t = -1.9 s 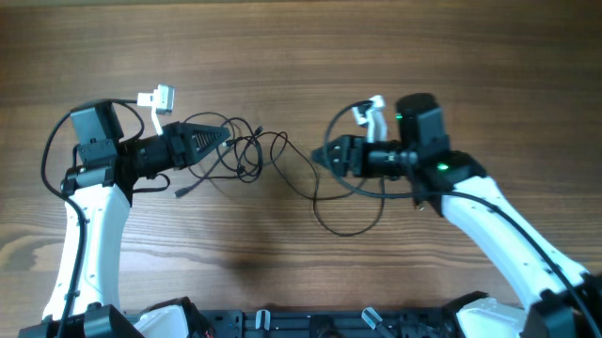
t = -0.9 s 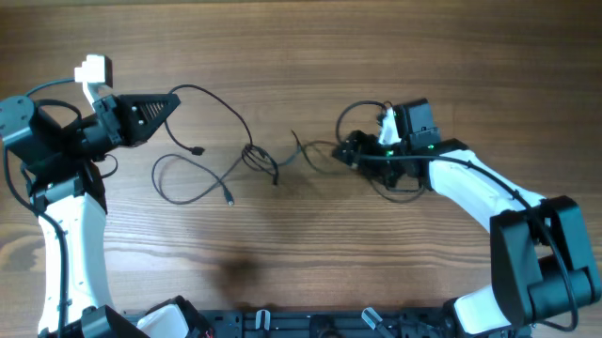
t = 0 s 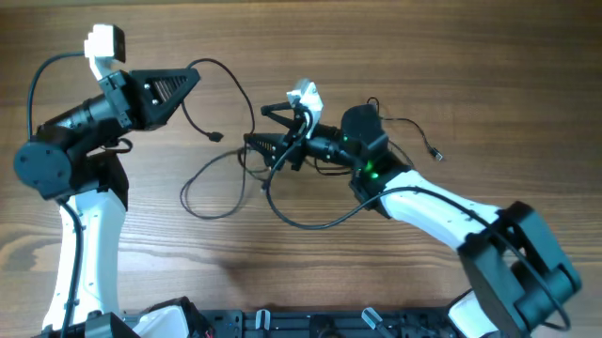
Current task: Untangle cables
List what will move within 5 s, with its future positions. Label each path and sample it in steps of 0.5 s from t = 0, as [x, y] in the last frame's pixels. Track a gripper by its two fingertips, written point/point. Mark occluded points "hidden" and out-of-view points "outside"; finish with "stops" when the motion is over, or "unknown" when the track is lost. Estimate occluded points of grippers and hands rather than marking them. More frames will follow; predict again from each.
thick black cable: [233, 115] [274, 96] [339, 106] [360, 106] [340, 104] [319, 104] [324, 106] [321, 101] [366, 71] [397, 54] [393, 56]
thin kinked black cable: [340, 146] [347, 143] [354, 138] [360, 139] [359, 141] [359, 144] [365, 145] [368, 145] [382, 135] [392, 127] [393, 128]
looped black cable: [273, 178] [315, 163] [336, 161] [340, 163] [341, 163] [346, 165] [359, 164] [366, 163] [378, 157] [385, 153] [386, 155]
robot's left gripper: [197, 73]/[197, 73] [196, 75]/[196, 75] [233, 128]/[238, 96] [327, 118]/[362, 133] [349, 119]/[349, 119] [306, 93]/[306, 93] [298, 97]/[299, 95] [309, 157]/[320, 116] [332, 181]/[342, 150] [324, 199]/[342, 165] [354, 148]/[354, 106]
robot's right gripper: [246, 137]/[262, 111] [291, 87]/[291, 87] [370, 99]/[370, 99] [377, 91]/[377, 91] [363, 113]/[363, 114] [305, 142]/[327, 117] [304, 117]/[305, 117] [319, 83]/[320, 83] outside outside [424, 3]/[425, 3]

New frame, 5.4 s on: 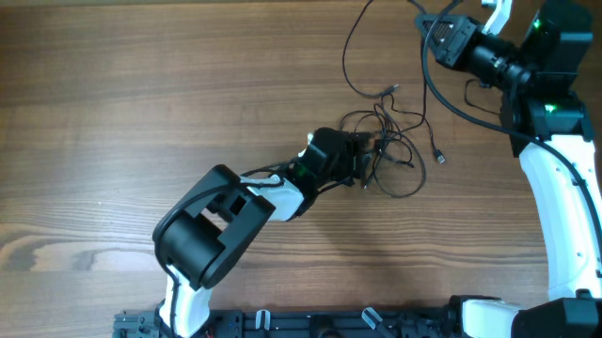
thick black cable: [390, 58] [443, 83] [495, 108] [547, 133] [553, 158] [558, 173] stops
thin kinked black cable: [395, 130] [389, 134] [384, 138] [378, 143] [378, 143] [370, 143] [336, 149] [303, 159] [303, 156] [293, 143] [265, 158]
looped black cable: [388, 156] [379, 161] [371, 166] [362, 171] [359, 170] [348, 169] [319, 174] [298, 181] [301, 177] [292, 171] [271, 177]
robot's left gripper: [369, 152]/[371, 134] [390, 153]/[391, 152] [355, 146]/[355, 146] [332, 177]/[332, 177] [332, 176]/[332, 176] [299, 163]/[299, 163] [243, 181]/[243, 181] [184, 161]/[208, 124] [305, 153]/[318, 127] [278, 79]/[278, 79] [217, 102]/[217, 102]
robot's right gripper: [417, 21]/[417, 21] [397, 35]/[398, 35] outside [578, 92]/[578, 92] outside [373, 125]/[404, 146] [390, 124]/[390, 124] [348, 144]/[376, 149] [364, 141]/[397, 155] [369, 147]/[396, 159] [285, 168]/[314, 152]

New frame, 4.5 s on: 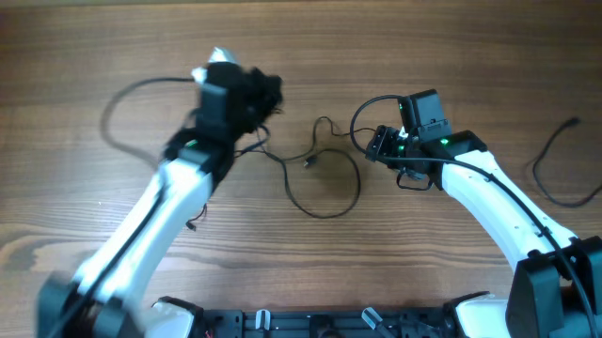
thin kinked black cable: [293, 143] [265, 158] [259, 160] [270, 152] [274, 152] [272, 150] [266, 133] [281, 130] [321, 103] [483, 91] [546, 101]
looped black cable: [292, 171] [271, 177] [275, 182] [292, 179] [296, 180] [295, 180] [287, 171] [290, 164] [291, 165] [277, 161] [269, 161]
robot's left gripper: [278, 79]/[278, 79] [217, 102]/[217, 102] [209, 151]/[209, 151] [139, 169]/[141, 160] [249, 146]/[266, 130] [275, 181]/[275, 181] [157, 100]/[157, 100] [207, 133]/[240, 116] [261, 146]/[261, 146] [208, 161]/[208, 161] [208, 162]/[210, 161]
robot's right gripper: [369, 147]/[396, 159] [285, 168]/[314, 152] [277, 134]/[282, 138] [318, 109]/[319, 109] [323, 123]/[323, 124] [327, 125]/[327, 126] [331, 130]/[331, 130] [332, 131]/[332, 131] [342, 118]/[343, 118] outside outside

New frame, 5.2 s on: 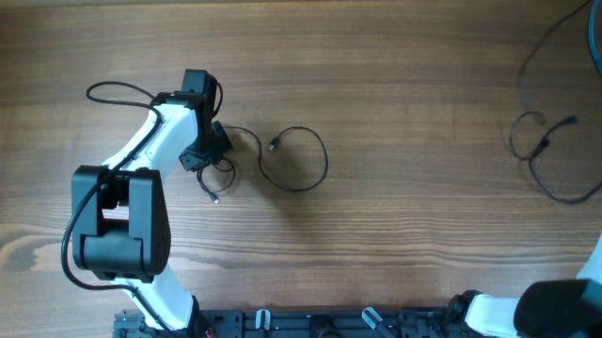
thick black cable: [561, 169] [558, 163] [555, 156] [557, 167] [555, 167] [553, 170] [550, 173] [548, 175] [545, 177] [543, 182] [540, 190]
thin kinked black cable: [540, 86] [506, 89] [472, 91] [471, 91] [453, 98] [451, 103] [452, 106] [453, 107] [453, 107] [449, 103] [451, 98]
robot's left gripper: [210, 162]/[212, 161] [212, 159]/[215, 158] [211, 158]/[217, 155] [207, 163]/[221, 156] [207, 163]/[223, 155] [208, 160]/[225, 151] [211, 162]/[230, 153] [210, 163]/[232, 152] [209, 158]/[234, 145] stops
robot's right gripper: outside [479, 75]/[479, 75] [482, 92]/[482, 96] [469, 105]/[483, 142] [439, 142]/[439, 142] [446, 93]/[473, 129] [509, 124]/[529, 132] [513, 143]/[513, 144] [501, 147]/[526, 166] [499, 176]/[499, 176] [505, 150]/[505, 150]

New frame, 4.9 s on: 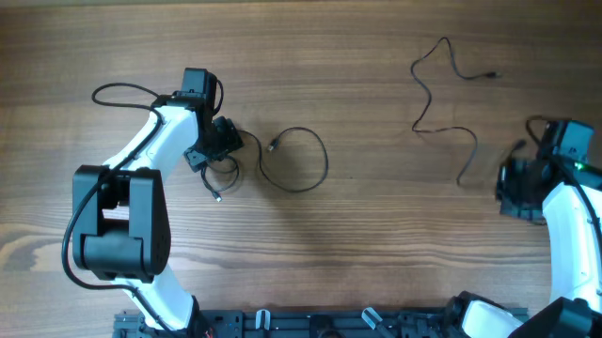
thin kinked black cable: [447, 101] [458, 86] [440, 86] stops
looped black cable: [269, 161] [269, 161] [278, 161] [313, 162] [307, 165] [339, 131] [572, 68] [561, 68] stops
robot's left gripper: [208, 161]/[235, 147] [208, 158]/[235, 144] [214, 158]/[238, 143] [283, 153]/[308, 127] [226, 163]/[245, 126] [215, 168]/[237, 133] [210, 169]/[234, 135] stops
robot's right gripper: [501, 190]/[501, 190] [544, 76]/[544, 76] [478, 60]/[508, 92] [351, 127]/[389, 141] [284, 157]/[322, 169] [327, 126]/[328, 126] outside [577, 51]/outside outside [482, 224]/[541, 235] [446, 275]/[511, 253]

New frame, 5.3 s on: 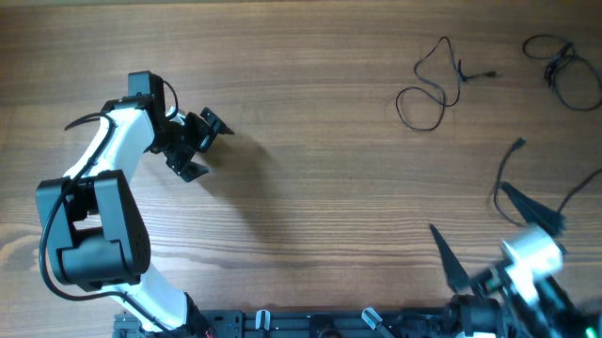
robot's left gripper: [210, 169]/[233, 135] [209, 169]/[233, 135] [209, 169]/[233, 135] [209, 169]/[233, 135] [199, 151]/[232, 134] [186, 203]/[230, 214] [208, 256]/[247, 260] [181, 192]/[227, 203] [171, 181]/[214, 179] [168, 182]/[211, 178] [173, 178]/[221, 183]
robot's right gripper: [431, 219]/[497, 178] [428, 172]/[479, 160] [435, 173]/[488, 170] stops

